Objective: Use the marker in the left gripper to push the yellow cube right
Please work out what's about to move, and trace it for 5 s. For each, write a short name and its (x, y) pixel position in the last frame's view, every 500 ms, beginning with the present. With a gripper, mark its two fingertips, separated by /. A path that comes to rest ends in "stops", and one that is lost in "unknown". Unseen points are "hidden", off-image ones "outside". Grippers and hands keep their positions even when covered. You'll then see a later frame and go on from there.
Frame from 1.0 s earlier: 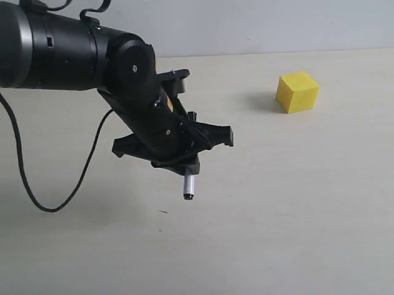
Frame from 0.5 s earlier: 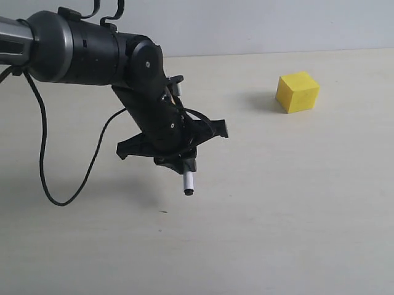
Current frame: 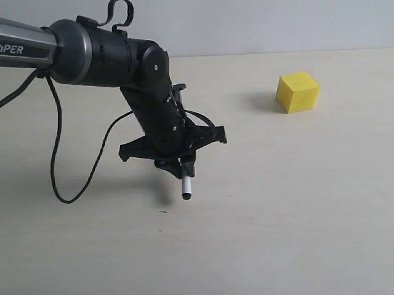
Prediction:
black and white marker: (185, 164) (187, 171) (188, 173) (186, 174) (184, 175) (185, 173) stops
robot's left gripper: (182, 176)/(194, 175) (185, 182)/(196, 180) (187, 183)/(199, 181) (187, 184)/(198, 182) (182, 185)/(193, 183) (184, 181)/(195, 179) (180, 182)/(199, 178) (200, 137)/(201, 137) (218, 119)/(219, 119) (215, 114)/(216, 115) (149, 135)/(150, 135)

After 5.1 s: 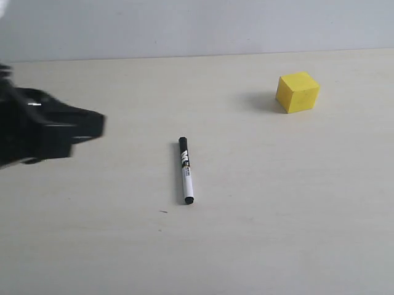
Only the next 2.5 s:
robot's left gripper: (99, 126)/(99, 126) outside outside outside stops

